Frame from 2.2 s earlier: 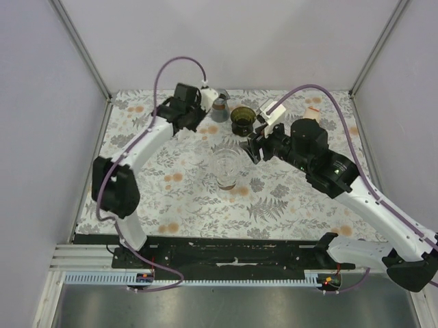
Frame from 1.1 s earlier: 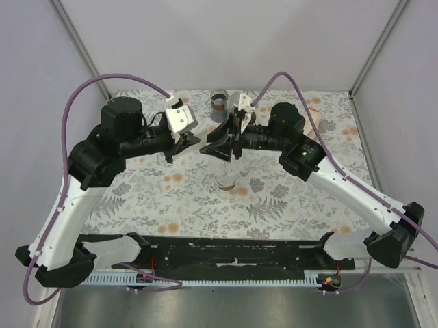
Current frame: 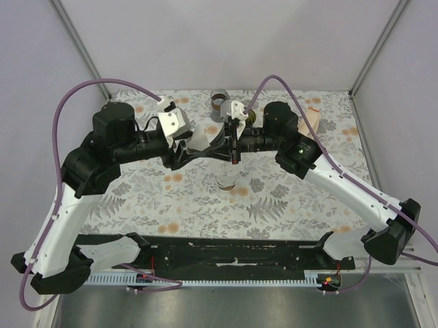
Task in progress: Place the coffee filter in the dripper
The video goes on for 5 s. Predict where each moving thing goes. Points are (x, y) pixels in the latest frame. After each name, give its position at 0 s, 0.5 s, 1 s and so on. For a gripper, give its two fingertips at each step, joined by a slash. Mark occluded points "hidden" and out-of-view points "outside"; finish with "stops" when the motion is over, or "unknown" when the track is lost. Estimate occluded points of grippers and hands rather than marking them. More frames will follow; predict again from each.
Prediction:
white paper coffee filter: (198, 139) (214, 131) (216, 126) (216, 135) (216, 141) (216, 141) (217, 140) (217, 140) (218, 139) (219, 139) (227, 142)
robot's left gripper: (197, 136)/(204, 152) (176, 130)/(190, 155) (180, 121)/(194, 131) (188, 118)/(198, 126) (193, 120)/(199, 126) (187, 120)/(193, 126) (195, 132)/(199, 138) (196, 131)/(201, 138) (197, 126)/(202, 134) (201, 127)/(206, 136) (190, 113)/(198, 121)
robot's right gripper: (201, 153)/(201, 153) (232, 137)/(232, 137) (233, 121)/(233, 121) (236, 130)/(236, 130) (231, 137)/(231, 137) (235, 136)/(235, 136) (235, 136)/(235, 136) (236, 135)/(236, 135) (236, 136)/(236, 136) (235, 136)/(235, 136) (252, 137)/(252, 137)

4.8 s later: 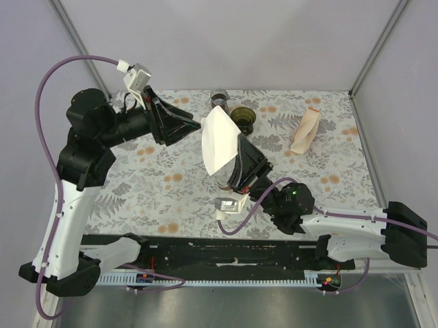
white paper coffee filter: (219, 139) (232, 146) (234, 152) (231, 152) (228, 152) (225, 153) (223, 154) (222, 154) (224, 151) (223, 149) (222, 147)
robot's left gripper: (194, 116)/(201, 124) (196, 117)/(201, 127) (201, 126)/(203, 138) (201, 125)/(203, 136) (201, 124)/(203, 136) (202, 127)/(202, 134) (203, 130)/(204, 135) (203, 133)/(204, 137) (203, 133)/(204, 139) (202, 128)/(203, 135) (202, 128)/(203, 133)
robot's right gripper: (237, 136)/(237, 136) (298, 141)/(298, 141) (250, 143)/(250, 143) (248, 143)/(248, 143) (243, 142)/(243, 142) (241, 143)/(241, 143) (240, 144)/(240, 144) (238, 141)/(238, 141) (243, 139)/(243, 139) (244, 138)/(244, 138) (240, 139)/(240, 139)

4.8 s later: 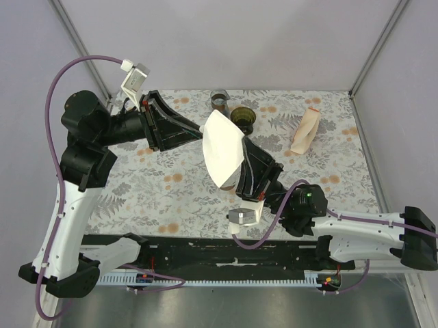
white paper coffee filter: (222, 147) (222, 147) (224, 146) (224, 146) (223, 145) (228, 145) (233, 145) (227, 148) (221, 150) stops
robot's right gripper: (241, 139)/(241, 139) (239, 140)/(239, 140) (243, 139)/(243, 139) (242, 139)/(242, 139) (239, 138)/(239, 138) (240, 137)/(240, 137) (250, 138)/(250, 138) (239, 141)/(239, 141) stops

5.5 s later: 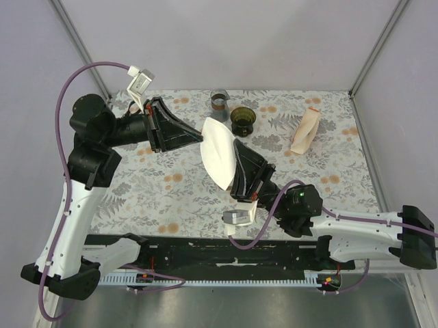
white paper coffee filter: (218, 152) (218, 153) (208, 170) (167, 243) (160, 248) (160, 249) hidden hidden hidden hidden (159, 238)
robot's left gripper: (203, 135)/(203, 137) (203, 135)/(203, 135) (199, 136)/(199, 136) (194, 143)/(194, 143) (154, 142)/(160, 143) (140, 140)/(147, 142) (135, 133)/(143, 134) (137, 131)/(144, 132) (138, 132)/(145, 133) (137, 132)/(144, 134) (139, 130)/(146, 132)
robot's right gripper: (232, 142)/(232, 142) (228, 143)/(231, 141) (224, 157)/(236, 134) (221, 175)/(227, 148) (182, 223)/(179, 195) (180, 264)/(170, 241) (159, 267)/(154, 250) (162, 262)/(161, 253) (164, 261)/(163, 254) (165, 258)/(165, 258) (175, 237)/(175, 237)

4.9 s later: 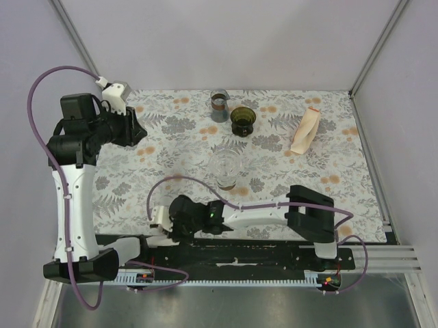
white paper coffee filter: (159, 241) (166, 213) (201, 197) (210, 203) stops
robot's left gripper: (139, 130)/(146, 132) (145, 129)/(152, 134) (186, 150)/(189, 160) (190, 190)/(190, 198) (197, 195)/(197, 200) (197, 198)/(197, 203) (198, 199)/(198, 204) (201, 199)/(201, 202) (202, 194)/(202, 199) (202, 196)/(202, 201) (201, 198)/(201, 203)
robot's right gripper: (174, 240)/(174, 240) (182, 214)/(182, 214) (223, 201)/(223, 201) (230, 203)/(230, 203) stops

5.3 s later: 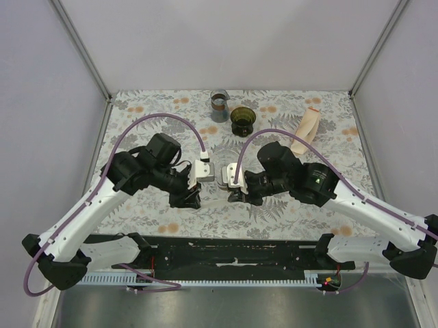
white paper coffee filter: (208, 204) (207, 186) (205, 154) (197, 133) (197, 124) (198, 123) (199, 124) (198, 125) (198, 119) (201, 115) (204, 119)
robot's left gripper: (200, 202)/(200, 207) (202, 207)/(202, 207) (203, 167)/(203, 167) (189, 141)/(189, 141) (185, 137)/(185, 137) (188, 137)/(188, 137) (187, 137)/(187, 137) (181, 125)/(181, 125) (184, 122)/(184, 122) (189, 125)/(189, 125) (194, 130)/(194, 130)
robot's right gripper: (228, 199)/(228, 199) (227, 191)/(227, 191) (228, 167)/(242, 145) (196, 143)/(213, 135) (187, 139)/(195, 136) (191, 131)/(204, 128) (194, 121)/(206, 119) (205, 121)/(220, 119) (197, 123)/(214, 120) (190, 125)/(205, 121) (190, 127)/(205, 123)

